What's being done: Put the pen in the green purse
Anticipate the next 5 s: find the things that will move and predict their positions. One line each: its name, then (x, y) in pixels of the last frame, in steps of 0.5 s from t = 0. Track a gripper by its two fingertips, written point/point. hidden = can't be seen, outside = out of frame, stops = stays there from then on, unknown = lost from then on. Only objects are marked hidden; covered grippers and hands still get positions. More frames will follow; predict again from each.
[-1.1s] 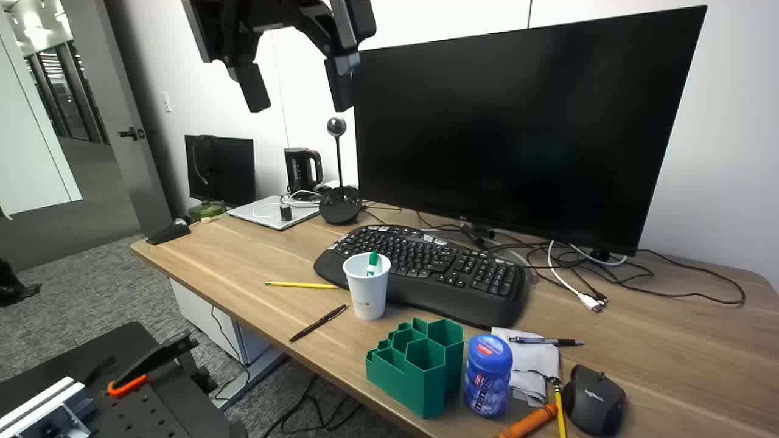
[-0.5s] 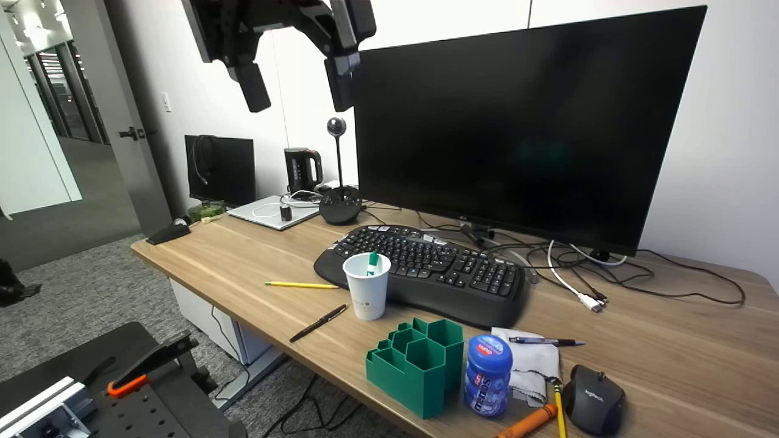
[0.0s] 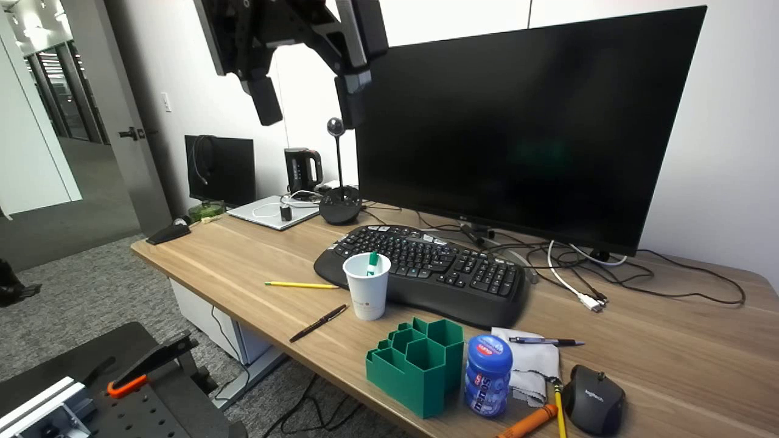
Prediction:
grey marker pen: hidden hidden hidden hidden hidden hidden hidden hidden hidden (663, 339) (556, 278)
gripper: (350, 124)/(274, 122) (453, 190)/(371, 174) (631, 357)/(524, 294) (662, 407)/(588, 334) outside/(658, 408) outside outside outside outside (705, 308)/(690, 299) (577, 262)/(566, 257)

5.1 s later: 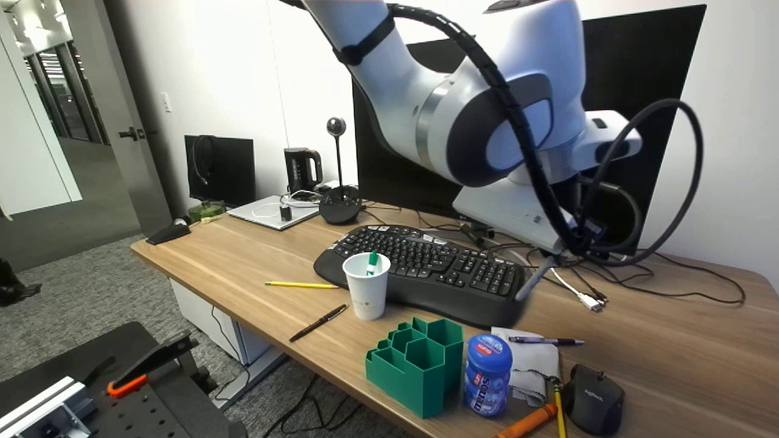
grey marker pen: (542, 270) (424, 265) (351, 293) (362, 269) (386, 266) (437, 281) (432, 299) (420, 322) hidden hidden hidden
gripper: (560, 261)/(549, 256) (441, 245)/(431, 241) (369, 266)/(358, 263) (371, 262)/(358, 259) (394, 250)/(382, 247) (447, 270)/(434, 268) (443, 284)/(431, 282) (428, 304)/(417, 301) (427, 319)/(404, 313) (438, 309)/(386, 294) (457, 309)/(395, 279)

